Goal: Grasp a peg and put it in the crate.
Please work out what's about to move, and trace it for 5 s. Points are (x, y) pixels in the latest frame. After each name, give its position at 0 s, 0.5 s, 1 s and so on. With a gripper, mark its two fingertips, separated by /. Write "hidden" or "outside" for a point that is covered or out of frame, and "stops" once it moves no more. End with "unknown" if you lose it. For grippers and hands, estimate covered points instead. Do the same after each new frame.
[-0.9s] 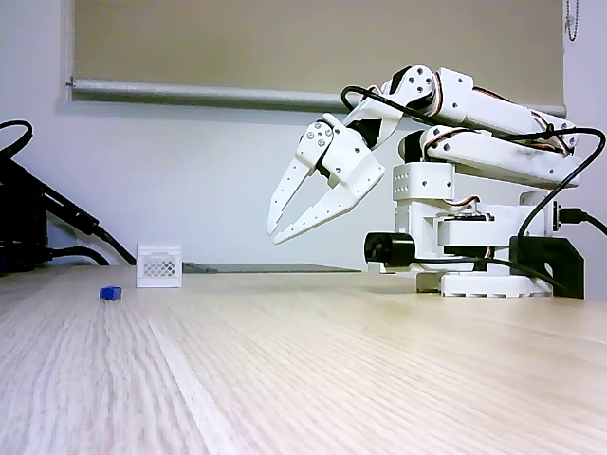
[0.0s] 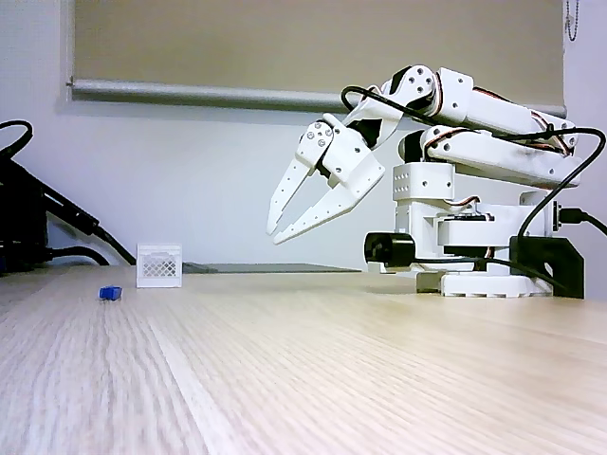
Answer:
blue peg: (110, 293) (110, 293) (110, 293) (110, 293) (110, 293) (111, 293) (113, 282) (114, 233) (120, 196) (149, 206) (159, 259)
gripper: (269, 236)/(269, 236) (284, 248)/(283, 248) (188, 243)/(188, 243) (118, 253)/(96, 249) (129, 280)/(100, 277) (135, 298)/(105, 296) (122, 295)/(115, 294) (126, 284)/(119, 282) (117, 179)/(115, 177) (153, 195)/(150, 196) (160, 216)/(150, 217)

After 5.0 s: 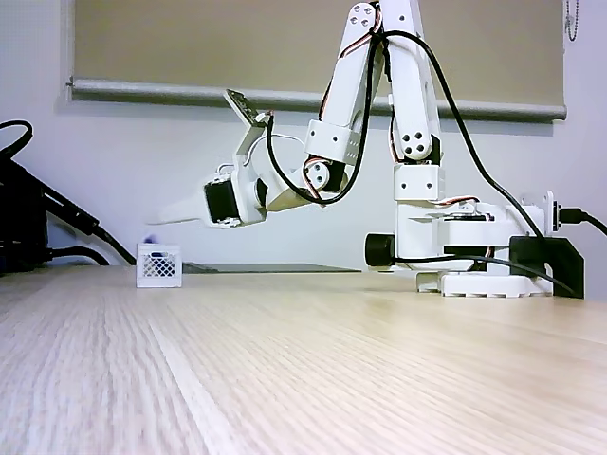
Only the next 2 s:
gripper: (160, 216)/(150, 217) (142, 185)/(142, 185) (173, 147)/(173, 147) (255, 180)/(254, 180) (276, 240)/(275, 239)

